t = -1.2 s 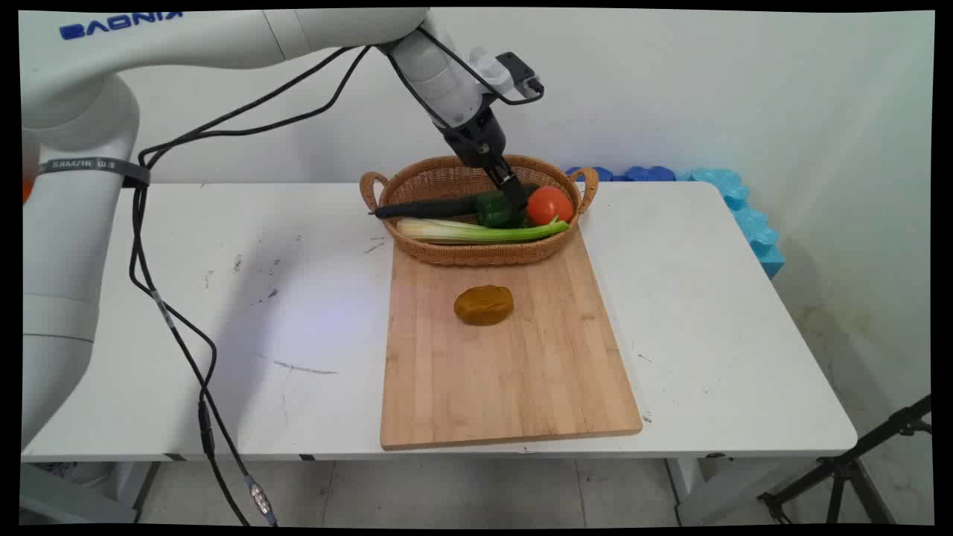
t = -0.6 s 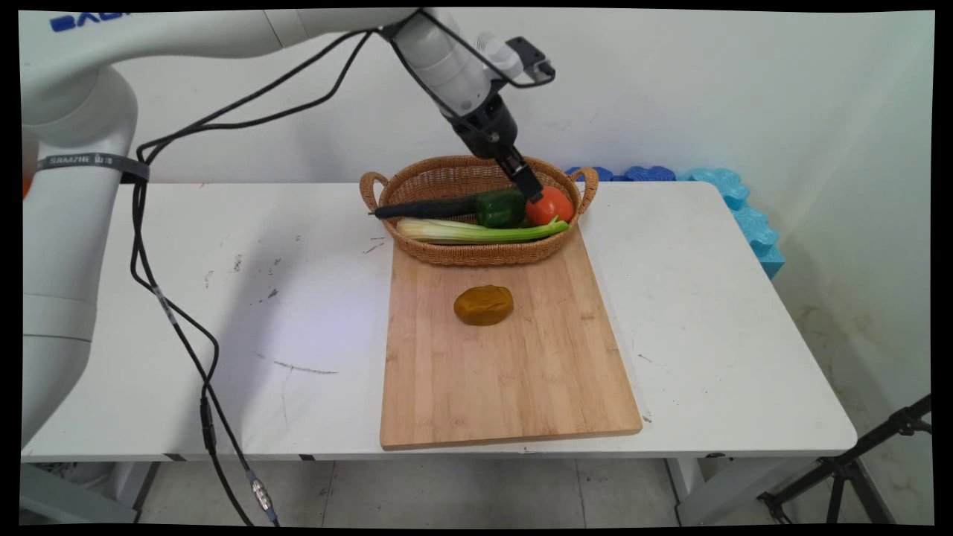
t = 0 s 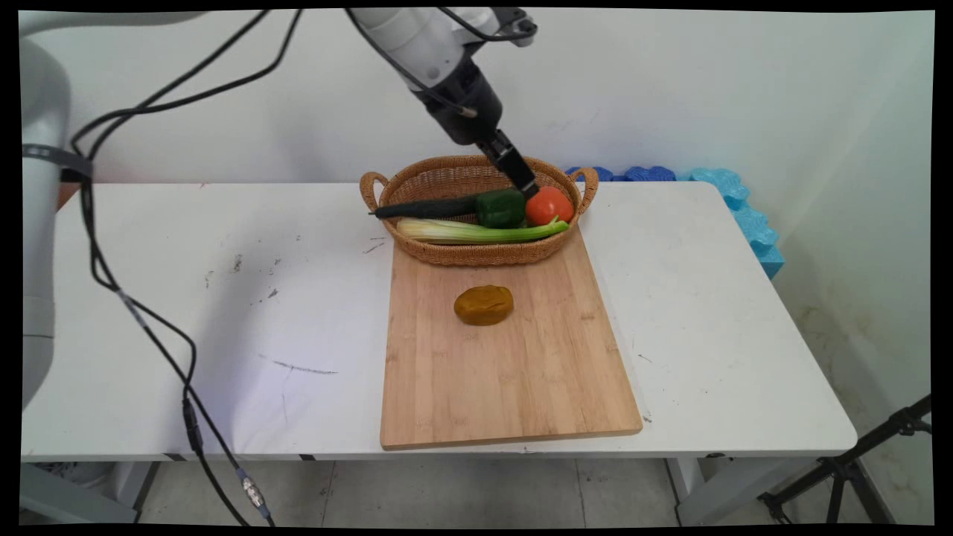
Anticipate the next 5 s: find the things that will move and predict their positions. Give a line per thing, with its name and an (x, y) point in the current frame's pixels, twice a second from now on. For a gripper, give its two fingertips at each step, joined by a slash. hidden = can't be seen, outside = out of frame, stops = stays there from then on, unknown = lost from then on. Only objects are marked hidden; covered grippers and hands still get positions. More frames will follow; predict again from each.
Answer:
brown potato: (484, 305) (484, 305) (484, 305) (484, 305) (484, 305) (484, 305) (486, 306) (489, 280) (481, 228) (459, 201) (450, 203)
black robot gripper: (533, 194)/(526, 174) (507, 232)/(502, 206) (496, 267)/(491, 239) (501, 295)/(496, 266) (503, 313)/(499, 283) (501, 318)/(496, 290) (503, 314)/(498, 297) (507, 290)/(502, 273) (501, 239)/(496, 222) (479, 207)/(476, 193) (469, 207)/(466, 194)

